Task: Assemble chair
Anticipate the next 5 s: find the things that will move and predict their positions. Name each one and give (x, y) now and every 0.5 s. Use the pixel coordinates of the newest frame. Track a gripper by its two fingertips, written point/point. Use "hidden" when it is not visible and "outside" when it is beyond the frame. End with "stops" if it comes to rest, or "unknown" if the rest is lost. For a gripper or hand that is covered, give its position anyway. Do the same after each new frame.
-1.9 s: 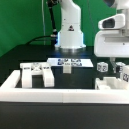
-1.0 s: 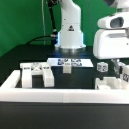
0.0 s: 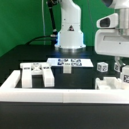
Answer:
gripper: (124, 72)/outside (126, 72)/outside (122, 71)/outside (119, 72)/outside (118, 74)/outside (122, 74)/outside (124, 73)/outside (123, 73)/outside (125, 72)/outside (121, 71)/outside (120, 73)/outside

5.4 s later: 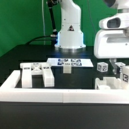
white chair leg: (127, 77) (128, 77) (124, 76) (119, 76) (118, 76) (118, 76) stops
white chair seat: (113, 86) (113, 85) (110, 85) (107, 84) (106, 84) stops
gripper: (119, 73)/outside (124, 73)/outside (121, 73)/outside (112, 72)/(122, 74) (106, 68)/outside (100, 58)/(124, 61) (95, 59)/(118, 61) (65, 60)/(87, 61) (61, 61)/(81, 62) (55, 63)/(74, 64) (57, 63)/(76, 64)

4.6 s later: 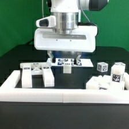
white chair leg: (67, 68) (67, 68) (67, 68) (67, 68) (67, 68) (67, 68) (67, 68) (67, 68) (69, 65) (70, 63) (73, 62)
gripper: (55, 63)/(74, 64) (58, 63)/(76, 63) (61, 63)/(79, 63) (60, 64)/(77, 64) (58, 67)/(75, 68) (58, 68)/(75, 69) (59, 69)/(75, 69) (64, 69)/(71, 69) (64, 68)/(72, 68) (67, 61)/(75, 61) (70, 58)/(79, 58)

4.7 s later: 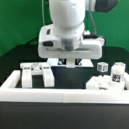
white chair leg: (71, 63) (74, 62) (78, 60) (81, 60) (88, 60) (90, 60) (94, 61) (96, 66) (96, 69) (97, 70) (98, 72)
gripper: (66, 64)/(74, 64) (74, 54)/(83, 54) (74, 57)/(83, 57) (74, 56)/(83, 56) (84, 54)/(94, 55) (85, 54)/(95, 54) (89, 54)/(100, 55) (91, 60)/(101, 60) (91, 62)/(102, 63) (93, 65)/(103, 65) (93, 65)/(103, 66)

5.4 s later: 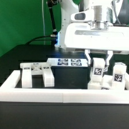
gripper: (93, 66)/(103, 66) (93, 66)/(103, 66) (93, 66)/(103, 67) (88, 66)/(107, 68) (86, 61)/(108, 63) (84, 58)/(107, 59) (87, 62)/(110, 62) (87, 63)/(110, 62) (87, 63)/(106, 63) (91, 63)/(102, 63) (92, 63)/(103, 63)

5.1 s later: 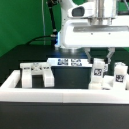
white chair leg: (120, 77) (123, 75) (125, 74) (127, 75) (127, 76) stops
white chair seat: (108, 84) (110, 84) (112, 83) (113, 84) (113, 85) stops
white chair leg: (98, 73) (100, 73) (102, 73) (103, 74) (104, 75) stops
gripper: (93, 63)/(103, 63) (95, 63)/(105, 64) (97, 63)/(106, 64) (98, 64)/(105, 66) (104, 65)/(106, 66) (104, 64)/(108, 67) (99, 64)/(114, 67) (95, 65)/(116, 66) (93, 67)/(116, 67) (100, 67)/(110, 68) (100, 67)/(109, 68)

